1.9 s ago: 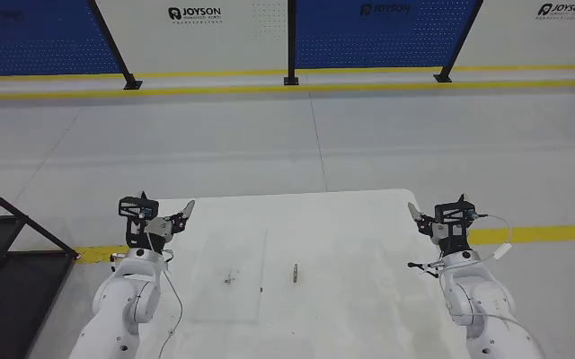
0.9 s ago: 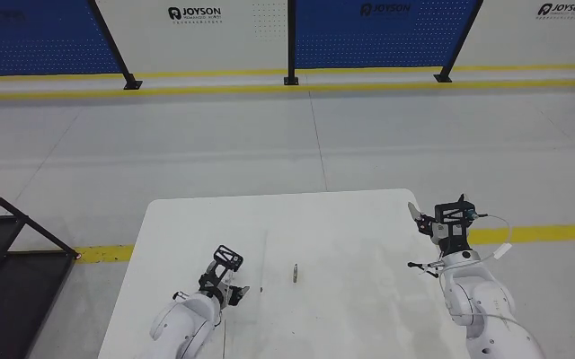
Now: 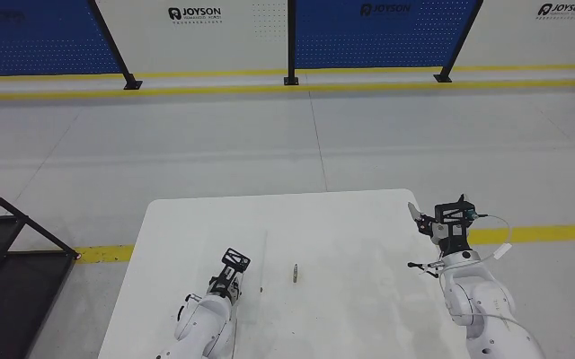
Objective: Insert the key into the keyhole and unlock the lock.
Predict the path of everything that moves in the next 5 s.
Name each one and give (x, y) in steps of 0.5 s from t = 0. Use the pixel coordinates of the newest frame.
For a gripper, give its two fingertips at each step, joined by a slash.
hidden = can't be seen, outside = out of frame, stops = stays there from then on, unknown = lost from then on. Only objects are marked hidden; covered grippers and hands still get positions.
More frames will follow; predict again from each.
small silver key: hidden hidden hidden (244, 250) (234, 235) (232, 232) (232, 232) (233, 232) (237, 232) (242, 232) (249, 232)
brass padlock: (296, 273) (296, 273) (296, 273) (296, 273) (296, 273) (296, 273) (296, 273) (296, 271) (298, 263) (301, 255) (303, 248)
robot's left gripper: (225, 272)/(238, 279) (230, 274)/(232, 275) (231, 271)/(232, 271) (247, 253)/(247, 253) (231, 226)/(232, 227) (231, 226)/(232, 227) (231, 226)/(232, 227) (231, 226)/(232, 227) (231, 226)/(232, 227) (234, 225)/(235, 226) (251, 225)/(251, 226)
robot's right gripper: (406, 206)/(464, 199) (406, 206)/(464, 199) (406, 206)/(464, 199) (406, 206)/(464, 199) (362, 236)/(414, 219) (283, 304)/(323, 270) (279, 286)/(313, 268) (284, 277)/(301, 269) (292, 270)/(294, 269) (293, 247)/(294, 247) (308, 250)/(308, 249)

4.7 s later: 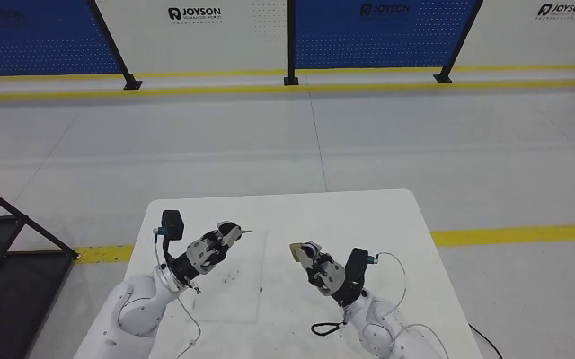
small silver key: (243, 232) (252, 232) (261, 233) (271, 233) (282, 235) (286, 236) (288, 236) (290, 235) stops
brass padlock: (302, 251) (304, 246) (306, 240) (307, 235) (306, 234) (306, 234) (308, 233) (310, 231) stops
robot's left gripper: (241, 226)/(241, 227) (255, 222)/(255, 223) (257, 224)/(257, 224) (264, 226)/(264, 226) (276, 228)/(276, 228) (281, 231)/(281, 231) (279, 229)/(279, 229) (281, 229)/(281, 229) (285, 229)/(285, 229) stops
robot's right gripper: (297, 249)/(298, 248) (310, 250)/(310, 249) (305, 249)/(305, 247) (304, 231)/(303, 230) (303, 231)/(303, 230) (303, 231)/(303, 230) (307, 227)/(307, 226) stops

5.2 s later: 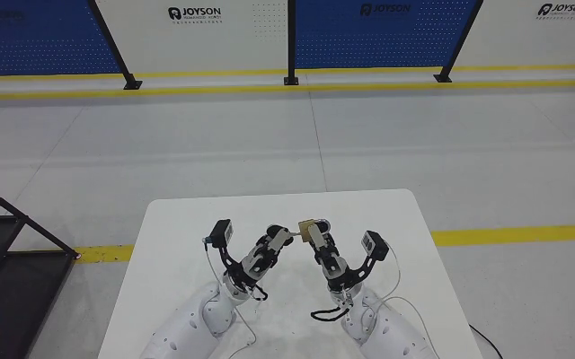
brass padlock: (312, 229) (312, 228) (312, 227) (315, 225) (318, 222) stops
robot's right gripper: (309, 225)/(309, 224) (307, 225)/(307, 224) (309, 224)/(308, 223) (310, 220)/(310, 219) (313, 218)/(313, 217) stops

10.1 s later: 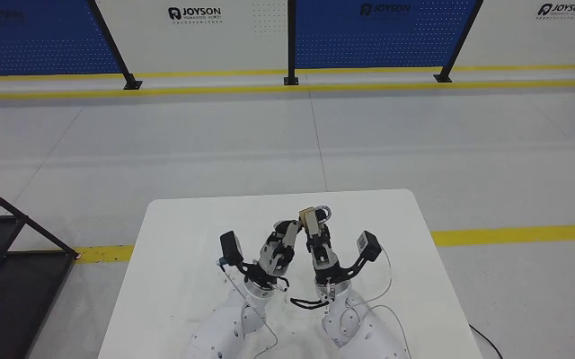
robot's left gripper: (296, 222)/(296, 222) (296, 225)/(296, 226) (296, 227)/(296, 227) (296, 226)/(298, 230) (284, 217)/(291, 244) (298, 229)/(297, 242) (299, 229)/(296, 234) (296, 229)/(294, 233) (297, 229)/(296, 231) (293, 228)/(293, 229) (291, 227)/(291, 228)

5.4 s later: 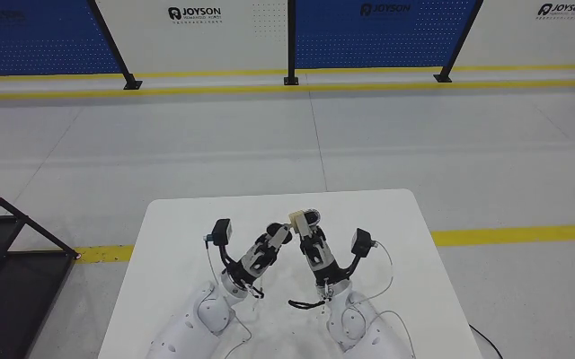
small silver key: (291, 226) (290, 227) (290, 228) (290, 229) (291, 230) (292, 232) (293, 233) (268, 249) hidden hidden hidden
brass padlock: (303, 220) (301, 221) (300, 222) (300, 222) (300, 222) (301, 222) (301, 222) (270, 234) (255, 255) (247, 268) (250, 269)
robot's left gripper: (287, 227)/(287, 228) (286, 228)/(286, 229) (285, 230)/(285, 231) (287, 232)/(287, 232) (286, 231)/(287, 231) (287, 234)/(287, 234) (258, 217)/(285, 253) (210, 214)/(225, 247) (176, 209)/(191, 229) stops
robot's right gripper: (298, 214)/(298, 214) (294, 216)/(295, 216) (295, 216)/(295, 215) (294, 216)/(295, 216) (294, 217)/(295, 216) (295, 217)/(295, 216) (295, 216)/(296, 216) (263, 233)/(264, 232) (237, 266)/(239, 266) (228, 274)/(249, 268) (226, 272)/(268, 253)

